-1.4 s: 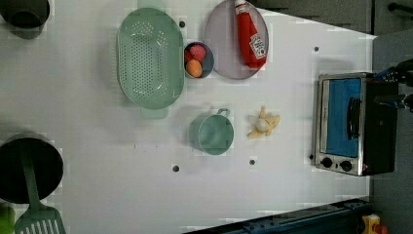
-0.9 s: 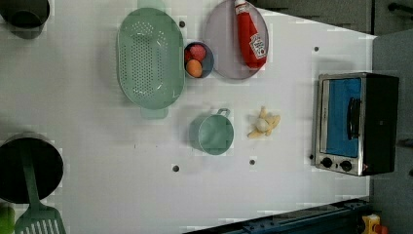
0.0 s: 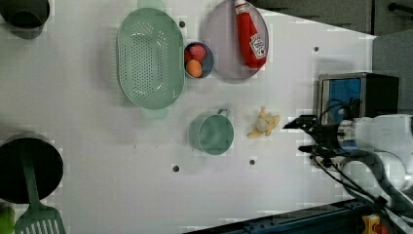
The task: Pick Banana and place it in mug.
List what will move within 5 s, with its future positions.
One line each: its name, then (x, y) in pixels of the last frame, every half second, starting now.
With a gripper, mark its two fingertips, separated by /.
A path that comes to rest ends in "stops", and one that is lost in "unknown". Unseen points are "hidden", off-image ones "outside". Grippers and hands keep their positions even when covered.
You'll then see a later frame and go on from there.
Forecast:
peeled yellow toy banana: (264, 125) (264, 125) (264, 126) (264, 125) (295, 124) (337, 126) (314, 139) (243, 147) (222, 146) (216, 138) (211, 136)
black robot gripper: (283, 127)/(298, 149) (271, 115)/(285, 135) (259, 119)/(272, 134) (260, 121)/(269, 131) (291, 119)/(300, 130) (334, 121)/(345, 133) (310, 134)/(322, 147) (240, 141)/(252, 154) (219, 140)/(229, 152) (216, 132)/(228, 152) (225, 121)/(240, 149)

